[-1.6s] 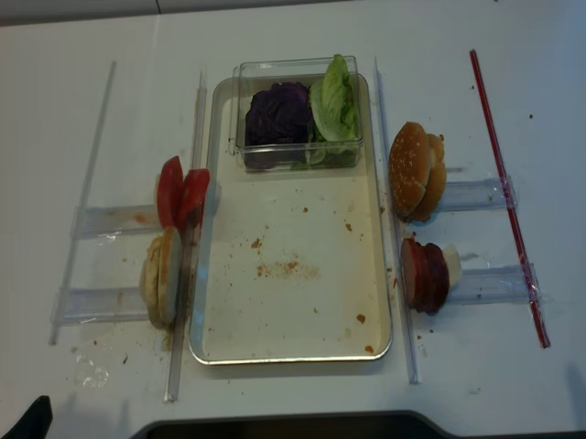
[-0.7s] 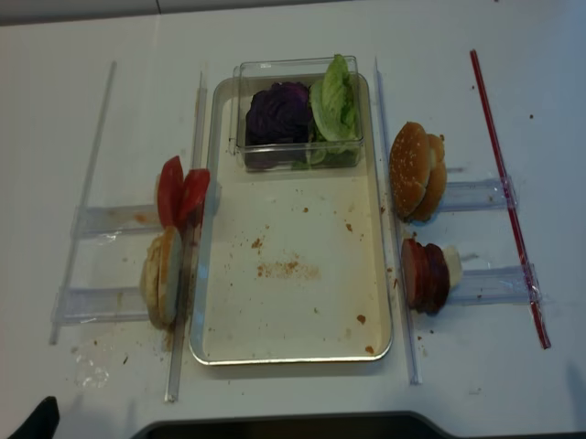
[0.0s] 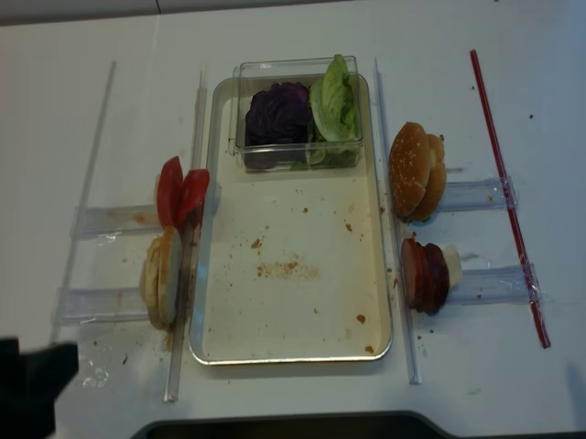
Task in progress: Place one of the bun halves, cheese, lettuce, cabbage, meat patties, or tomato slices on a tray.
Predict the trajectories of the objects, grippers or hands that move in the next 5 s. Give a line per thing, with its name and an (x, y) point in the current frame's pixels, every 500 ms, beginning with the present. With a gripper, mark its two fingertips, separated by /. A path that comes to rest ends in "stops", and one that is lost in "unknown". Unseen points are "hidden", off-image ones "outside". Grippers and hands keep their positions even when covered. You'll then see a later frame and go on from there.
plain bottom bun half: (168, 275) (168, 275) (168, 275) (168, 275) (168, 275) (171, 277) (175, 276) (171, 274) (188, 265) (206, 255) (224, 246)
black robot gripper: (15, 339)/(73, 345) (29, 293)/(79, 290) (44, 247)/(84, 236) (123, 270)/(156, 264) (157, 276)/(193, 280) (163, 269)/(202, 273) (164, 276)/(201, 278) (162, 271)/(181, 272) (177, 260)/(196, 262) (192, 250)/(212, 252) (208, 239)/(228, 242)

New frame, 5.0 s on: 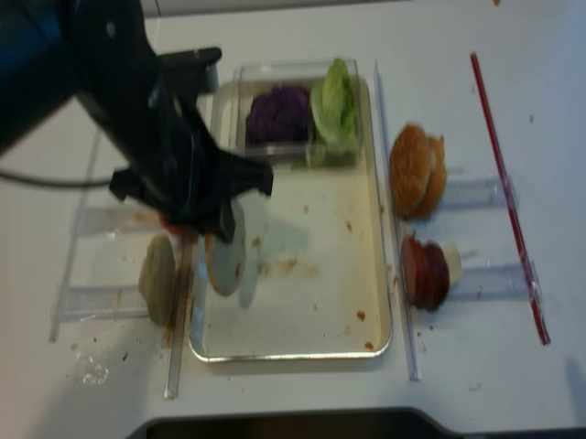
plain bottom bun half: (225, 245) (275, 244) (304, 249) (300, 263) (299, 270) (300, 270) (303, 269) (306, 268) stops
black robot gripper: (209, 238)/(229, 241) (256, 238)/(276, 239) (283, 242)/(302, 243) (279, 252)/(299, 256) (279, 259)/(299, 264) (280, 259)/(300, 264) (281, 259)/(303, 261) (279, 257)/(308, 252) (272, 231)/(303, 222) (231, 182)/(267, 178) (151, 138)/(192, 142)

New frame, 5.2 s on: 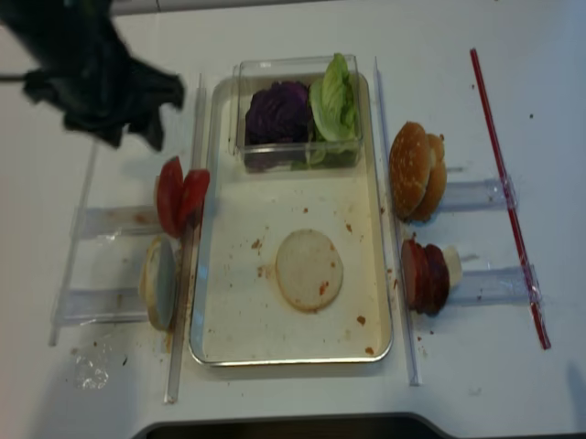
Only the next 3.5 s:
black robot gripper: (115, 147)/(158, 150) (41, 231)/(87, 232) (5, 329)/(35, 329) (3, 360)/(41, 358) (0, 390)/(46, 387) (0, 399)/(48, 396) stops

